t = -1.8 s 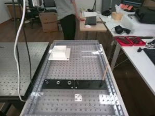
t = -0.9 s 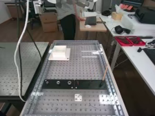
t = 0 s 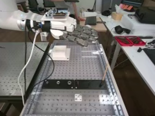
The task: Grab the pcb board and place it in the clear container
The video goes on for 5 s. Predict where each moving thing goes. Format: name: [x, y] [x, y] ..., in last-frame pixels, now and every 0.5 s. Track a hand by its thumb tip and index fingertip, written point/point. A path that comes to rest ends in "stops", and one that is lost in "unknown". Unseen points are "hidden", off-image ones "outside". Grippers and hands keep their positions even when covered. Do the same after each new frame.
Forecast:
five-fingered robot hand: [79, 31]/[91, 27] [78, 49]/[94, 49] [75, 65]/[88, 67] [76, 73]/[84, 74] [77, 77]/[84, 76] [77, 79]/[84, 77] [77, 81]/[82, 79] [77, 82]/[81, 80] [76, 82]/[81, 80] [76, 82]/[81, 80] [77, 82]/[82, 80]
gloved human hand on the left: [75, 0]/[79, 1] [75, 7]/[79, 8] [75, 12]/[79, 13] [76, 15]/[80, 16] [77, 17]/[81, 17] [77, 18]/[81, 18] [77, 19]/[81, 19] stops

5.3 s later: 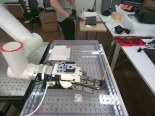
five-fingered robot hand: [78, 82]/[83, 79] [78, 83]/[83, 81] [78, 83]/[83, 82] [78, 83]/[82, 81] [77, 82]/[82, 81] [77, 82]/[81, 81] [77, 82]/[80, 81] [77, 82]/[81, 81] [78, 82]/[80, 82] [78, 83]/[81, 82] [80, 77]/[82, 77]
gloved human hand on the left: [78, 19]/[82, 19] [78, 20]/[82, 20] [78, 20]/[82, 20] [78, 20]/[82, 20] [78, 20]/[82, 20] [77, 19]/[81, 20] [77, 19]/[81, 20] [77, 19]/[81, 20] [78, 20]/[82, 20] [78, 20]/[82, 20] [78, 15]/[82, 15]

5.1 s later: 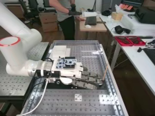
five-fingered robot hand: [80, 76]/[83, 76] [80, 49]/[83, 49] [84, 43]/[86, 42] [86, 46]/[89, 45] [88, 49]/[91, 48] [89, 50]/[92, 49] [89, 50]/[94, 48] [89, 48]/[98, 44] [85, 42]/[97, 40] [82, 36]/[96, 35] [80, 32]/[95, 32]
gloved human hand on the left: [78, 14]/[82, 14] [78, 7]/[82, 6] [80, 9]/[83, 8] [80, 10]/[84, 10] [80, 11]/[84, 11] [80, 11]/[84, 11] [80, 10]/[84, 10] [80, 8]/[84, 8] outside outside outside
bare human hand on the right: [80, 20]/[85, 20] [80, 20]/[85, 20] [80, 20]/[85, 20] [80, 20]/[85, 20] [80, 20]/[85, 20] [80, 20]/[85, 20] [80, 20]/[85, 20] [81, 20]/[86, 18] [83, 20]/[88, 19] [84, 21]/[90, 20] outside

